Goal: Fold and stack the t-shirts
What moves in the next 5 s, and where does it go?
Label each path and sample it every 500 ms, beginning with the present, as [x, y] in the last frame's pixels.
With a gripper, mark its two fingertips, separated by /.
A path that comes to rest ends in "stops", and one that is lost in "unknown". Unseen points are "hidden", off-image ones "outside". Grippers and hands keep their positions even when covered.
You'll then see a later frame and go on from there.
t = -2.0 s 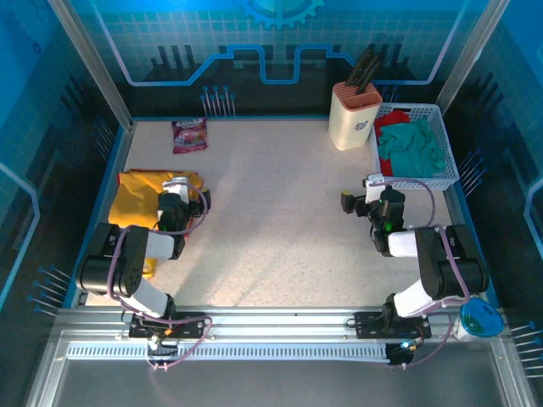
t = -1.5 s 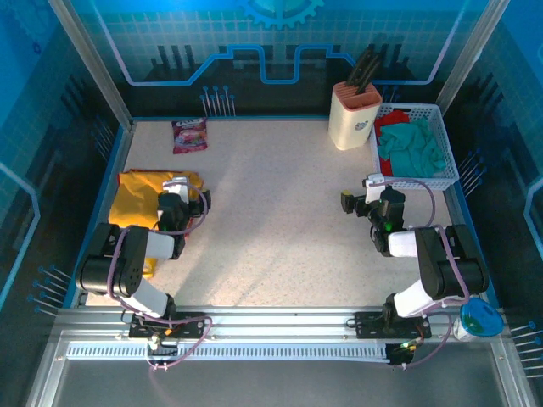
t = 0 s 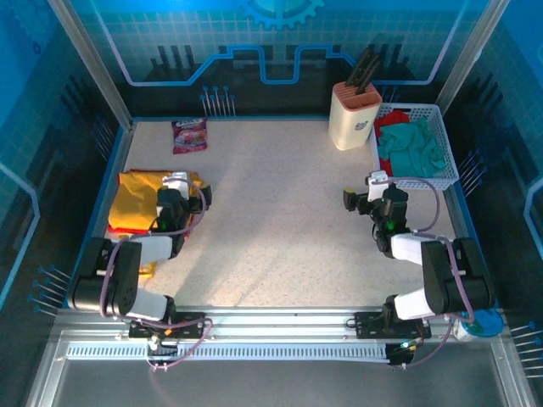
teal t-shirt: [411, 148] [411, 148] [411, 148] [411, 148] [411, 148] [405, 139] [395, 154] [340, 195] [285, 237] [290, 241] [290, 241]
robot's left gripper: [174, 187]/[203, 186] [178, 169]/[208, 166] [202, 177]/[226, 174] [209, 192]/[231, 190] [209, 194]/[231, 191] [212, 196]/[233, 192] [215, 194]/[236, 190] [214, 188]/[233, 183] [217, 198]/[236, 192] [244, 227]/[260, 223] [252, 218]/[267, 215]
robot's right gripper: [350, 189]/[378, 183] [368, 146]/[401, 149] [391, 140]/[419, 154] [394, 145]/[415, 159] [398, 159]/[398, 160] [416, 136]/[417, 137] [399, 138]/[399, 138] [335, 149]/[336, 149] [298, 204]/[299, 204] [325, 234]/[345, 228] [323, 221]/[342, 224]

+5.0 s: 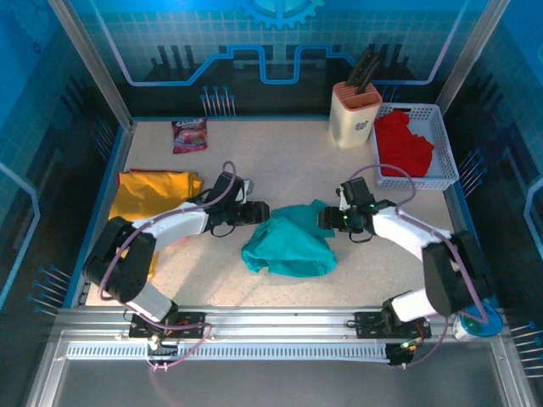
teal t-shirt: [290, 241] [290, 241] [300, 212] [301, 194] [300, 184] [329, 200] [359, 215] [309, 201] [303, 199] stops
robot's left gripper: [252, 217]/[267, 215] [264, 226]/[272, 225] [264, 201]/[264, 201] [248, 182]/[249, 182] [247, 138]/[247, 138] [234, 152]/[234, 152] [238, 165]/[241, 165] [237, 207]/[250, 205] [277, 250]/[289, 251] [301, 246]/[310, 246] [298, 248]/[307, 249]
robot's right gripper: [323, 221]/[341, 223] [317, 211]/[317, 211] [327, 159]/[327, 159] [339, 145]/[339, 145] [345, 156]/[346, 156] [392, 143]/[392, 143] [318, 128]/[319, 128] [255, 119]/[273, 116] [306, 175]/[337, 175] [349, 218]/[378, 225] [352, 220]/[380, 229]

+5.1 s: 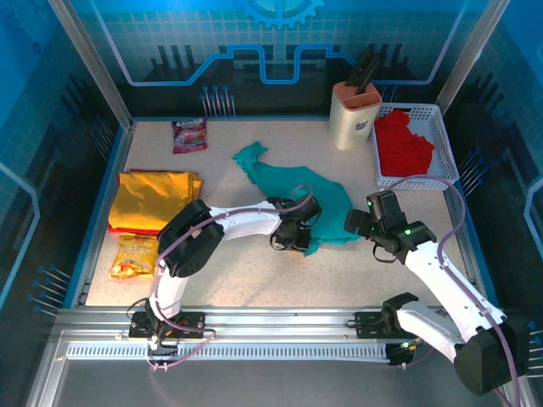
teal t-shirt: [303, 199] [287, 203] [280, 206] [276, 207] [271, 209] [265, 206] [266, 208] [267, 207] stops
robot's left gripper: [297, 248]/[301, 249] [261, 218]/[261, 218] [250, 221]/[251, 221] [242, 222]/[242, 222] [209, 220]/[210, 220] [190, 221]/[190, 221] [196, 214]/[196, 214] [198, 219]/[199, 219] [200, 222]/[201, 222] stops
robot's right gripper: [353, 220]/[381, 229] [339, 239]/[360, 244] [293, 259]/[315, 253] [301, 253]/[305, 252] [333, 211]/[333, 211] [335, 198]/[360, 200] [334, 236]/[359, 239] [340, 218]/[340, 218] [319, 165]/[335, 171] [344, 193]/[358, 200] [343, 200]/[352, 204]

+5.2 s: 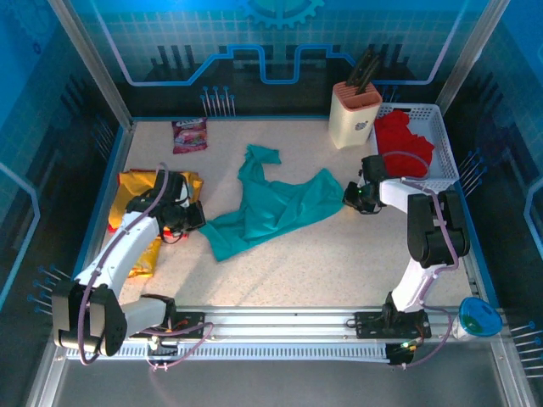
teal t-shirt: [271, 204] [279, 215] [288, 226] [296, 237] [296, 237] [296, 237] [296, 237] [287, 226] [285, 222] [285, 222] [284, 226]
robot's left gripper: [202, 223]/[202, 223] [197, 226]/[198, 225] [194, 258]/[195, 257] [191, 275]/[201, 265] [209, 219]/[221, 211] [231, 203]/[238, 200] [238, 197]/[241, 196] [215, 175]/[215, 175] [201, 177]/[216, 175] [217, 221]/[233, 220] [214, 256]/[227, 255]
robot's right gripper: [346, 202]/[348, 203] [373, 198]/[374, 198] [403, 236]/[404, 236] [411, 245]/[427, 262] [375, 220]/[396, 234] [349, 220]/[371, 228] [348, 224]/[370, 233] [348, 228]/[368, 237] [347, 226]/[367, 235] [350, 213]/[372, 222] [358, 188]/[381, 195]

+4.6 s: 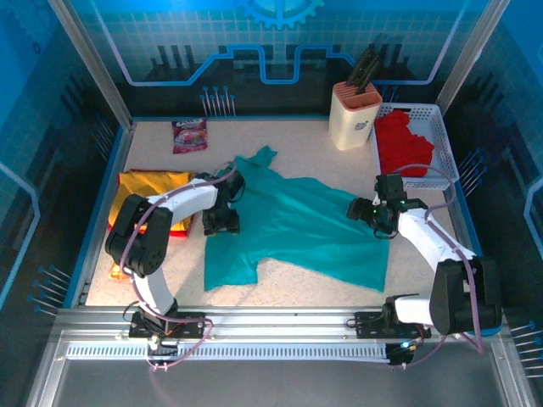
robot's left gripper: [216, 234]/[232, 233] [210, 260]/[223, 259] [228, 190]/[245, 190] [247, 171]/[261, 174] [258, 163]/[267, 166] [255, 158]/[262, 161] [247, 156]/[259, 161] [247, 156]/[259, 159] [250, 161]/[258, 163] [243, 149]/[245, 149] [231, 129]/[241, 132]
robot's right gripper: [353, 213]/[375, 222] [355, 186]/[377, 192] [342, 188]/[364, 192] [340, 189]/[361, 194] [339, 190]/[360, 195] [338, 191]/[358, 197] stops

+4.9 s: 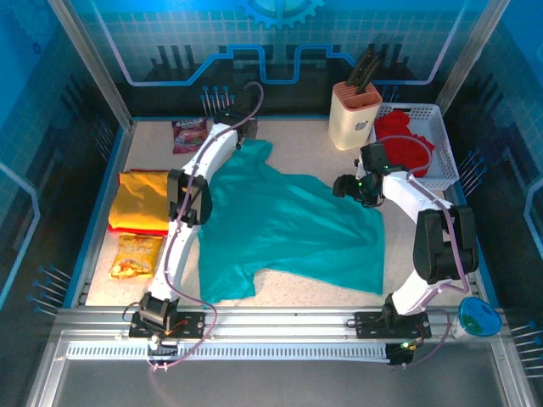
teal t-shirt: [280, 225] [277, 227] [274, 229] [271, 231] stops
robot's left gripper: [238, 126]/[243, 127] [216, 160]/[231, 162] [211, 189]/[227, 188] [208, 194]/[224, 193] [207, 197]/[224, 195] [204, 203]/[220, 201] [203, 205]/[220, 204] [204, 206]/[220, 204] stops
robot's right gripper: [337, 193]/[357, 198] [331, 195]/[350, 197] [338, 197]/[339, 197] [300, 231]/[301, 231] [284, 239]/[310, 231] [308, 218]/[320, 214] [311, 223]/[312, 223] [320, 274]/[326, 271] [324, 246]/[341, 245] [323, 237]/[337, 238] [326, 238]/[337, 239]

